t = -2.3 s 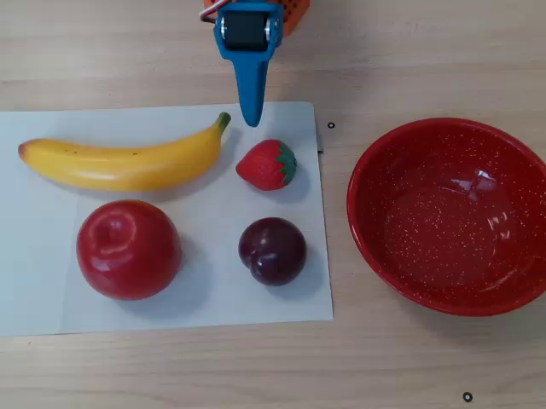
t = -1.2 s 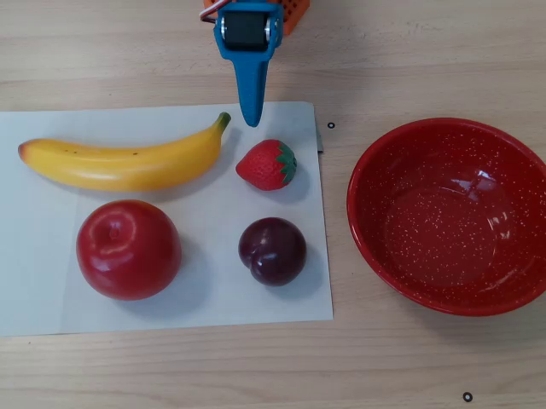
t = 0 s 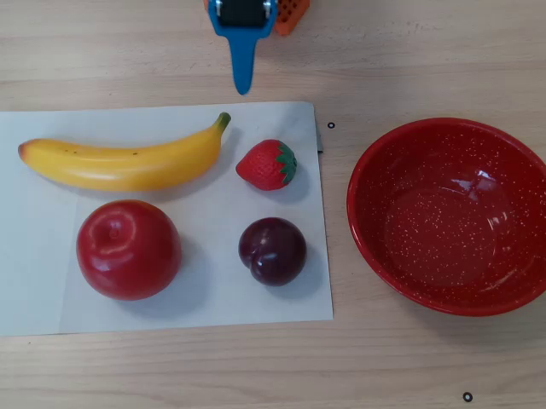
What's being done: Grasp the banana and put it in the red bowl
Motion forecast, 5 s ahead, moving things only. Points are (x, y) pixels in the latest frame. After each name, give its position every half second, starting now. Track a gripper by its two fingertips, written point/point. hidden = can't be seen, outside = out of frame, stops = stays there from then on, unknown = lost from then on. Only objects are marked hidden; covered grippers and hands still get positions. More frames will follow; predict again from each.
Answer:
yellow banana: (127, 164) (127, 164) (127, 164) (127, 164) (127, 164) (127, 164) (127, 164) (127, 163) (127, 161) (127, 158) (108, 139)
blue robot gripper: (242, 93)/(243, 89) (203, 81)/(204, 78) (147, 83)/(151, 77) (119, 112)/(127, 74) (108, 159)/(125, 87) (111, 177)/(128, 99) (119, 194)/(133, 119) (125, 208)/(136, 137) (125, 202)/(131, 139) (125, 197)/(126, 142) (100, 180)/(104, 126)

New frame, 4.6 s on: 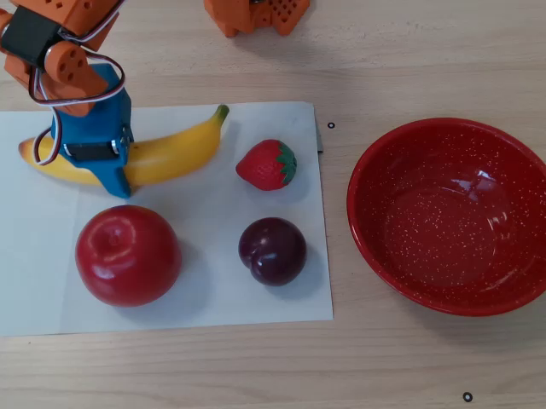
yellow banana: (127, 158) (104, 134) (100, 120) (209, 112) (372, 89) (426, 152) (490, 203) (495, 220) (495, 219) (492, 207) (489, 195)
blue robot gripper: (125, 196)/(125, 142) (93, 176)/(98, 122) (92, 165)/(102, 111) (228, 162)/(229, 102) (415, 128)/(380, 78) (470, 181)/(431, 136) (514, 204)/(447, 170) (464, 150)/(439, 138) (397, 108)/(392, 104) (320, 73)/(317, 70) (242, 38)/(243, 37)

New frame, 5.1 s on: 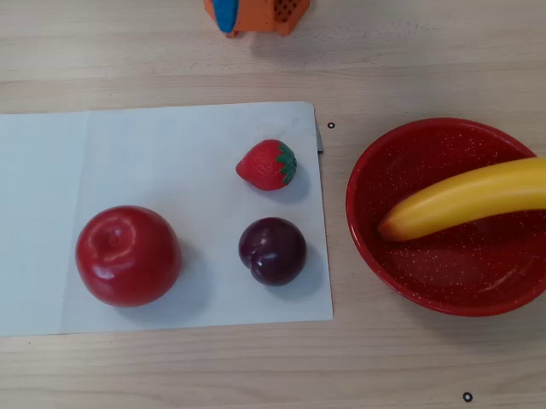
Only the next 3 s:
blue robot gripper: (227, 32)/(229, 30) (228, 76)/(229, 73) (229, 116)/(230, 111) (231, 130)/(232, 124) (238, 126)/(239, 120) stops

